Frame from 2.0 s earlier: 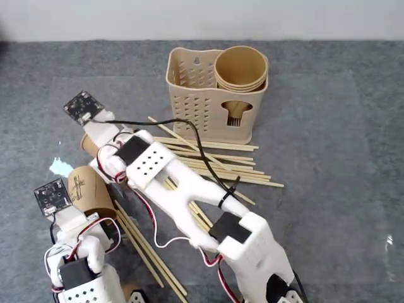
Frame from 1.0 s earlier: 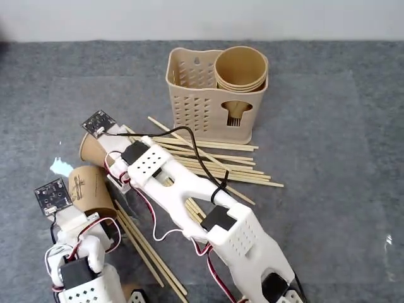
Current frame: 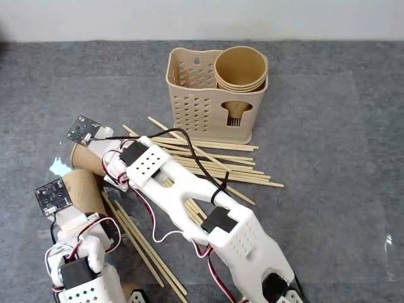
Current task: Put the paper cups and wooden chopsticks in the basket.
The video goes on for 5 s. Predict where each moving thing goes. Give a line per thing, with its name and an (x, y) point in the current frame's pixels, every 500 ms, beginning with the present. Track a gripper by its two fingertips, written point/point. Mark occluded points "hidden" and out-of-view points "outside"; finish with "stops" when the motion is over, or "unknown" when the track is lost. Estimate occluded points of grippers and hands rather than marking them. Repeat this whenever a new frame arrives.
brown paper cup: (92, 161) (122, 162) (152, 164) (189, 180) (203, 187) (201, 203) (204, 204) (206, 205) (199, 190) (209, 119) (228, 47)
right gripper: (106, 160)/(111, 153) (134, 160)/(139, 154) (161, 160)/(167, 154) (196, 175)/(202, 169) (208, 185)/(214, 178) (200, 191)/(208, 183) (192, 192)/(200, 184) (183, 193)/(191, 184) (175, 176)/(182, 169) (206, 112)/(213, 107) (224, 54)/(240, 47)

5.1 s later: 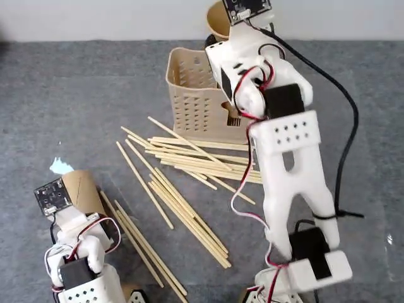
brown paper cup: (232, 33) (240, 43) (246, 49) (244, 62) (242, 67) (241, 70) stops
right gripper: (226, 43)/(245, 35) (230, 49)/(252, 39) (228, 51)/(289, 37) (222, 37)/(288, 22) (232, 56)/(264, 48) (238, 73)/(249, 71) (241, 72)/(249, 70) (239, 74)/(247, 72) (236, 74)/(245, 72) (235, 71)/(244, 69) (227, 81)/(236, 77)

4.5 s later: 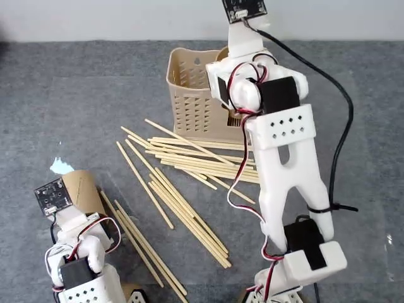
brown paper cup: (83, 198) (83, 198) (83, 198) (83, 198) (83, 198) (82, 199) (66, 204) (43, 205) (47, 195) (70, 180) (81, 174)
left gripper: (90, 230)/(96, 227) (90, 230)/(96, 227) (90, 230)/(96, 227) (90, 230)/(96, 227) (90, 230)/(96, 227) (85, 231)/(92, 228) (56, 245)/(61, 241) (39, 250)/(43, 245) (47, 227)/(52, 223) (84, 198)/(91, 197) (106, 188)/(114, 188)
right gripper: (235, 71)/(244, 69) (227, 81)/(236, 77) (220, 90)/(228, 86) (210, 127)/(218, 122) (218, 169)/(225, 163) (217, 193)/(224, 187) (203, 193)/(210, 186) (188, 195)/(195, 189) (182, 197)/(189, 191) (192, 195)/(198, 189) (200, 193)/(206, 187)

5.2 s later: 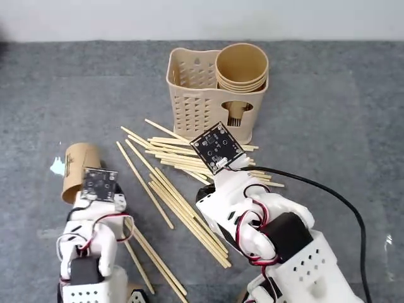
brown paper cup: (83, 174) (86, 174) (86, 174) (85, 175) (85, 175) (77, 179) (83, 149) (146, 87) (201, 66) (230, 76) (217, 116)
left gripper: (107, 187)/(115, 187) (68, 205)/(75, 203) (56, 235)/(61, 231) (48, 253)/(54, 248) (49, 254)/(54, 249) (49, 254)/(54, 249) (49, 254)/(54, 249) (56, 246)/(62, 242) (69, 237)/(74, 234) (81, 230)/(87, 227) (83, 229)/(90, 226)
right gripper: (201, 192)/(208, 186) (196, 189)/(203, 182) (148, 184)/(158, 173) (109, 185)/(123, 169) (93, 191)/(109, 176) (90, 186)/(99, 177) (104, 150)/(110, 144) (172, 99)/(180, 93) (227, 82)/(235, 77) (254, 86)/(262, 82) (261, 82)/(273, 77)

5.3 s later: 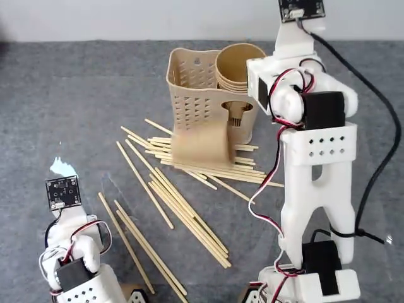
brown paper cup: (203, 145) (196, 211) (184, 237) (171, 257) (160, 264) (149, 272) (145, 275) (145, 275) (143, 257) (169, 235) (201, 215)
right gripper: (261, 78)/(278, 73) (259, 99)/(278, 94) (251, 158)/(269, 149) (234, 216)/(249, 201) (211, 247)/(220, 228) (187, 279)/(191, 254) (169, 294)/(174, 272) (160, 287)/(164, 278) (162, 269)/(166, 261) (188, 238)/(193, 231) (218, 209)/(224, 202)

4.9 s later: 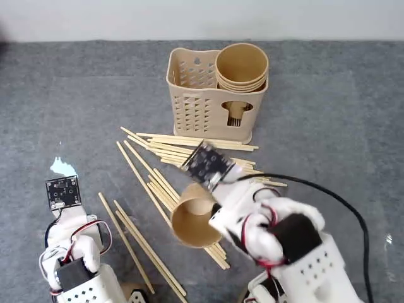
brown paper cup: (196, 216) (216, 212) (221, 196) (225, 146) (241, 80) (250, 68) (243, 54) (242, 66) (246, 73) (242, 67) (242, 67)
right gripper: (214, 211)/(220, 205) (230, 200)/(237, 195) (237, 185)/(243, 180) (246, 140)/(253, 135) (264, 72)/(271, 67) (273, 66)/(281, 62) (267, 45)/(275, 42) (263, 59)/(270, 56) (257, 82)/(271, 78) (234, 92)/(247, 85) (201, 141)/(213, 132)

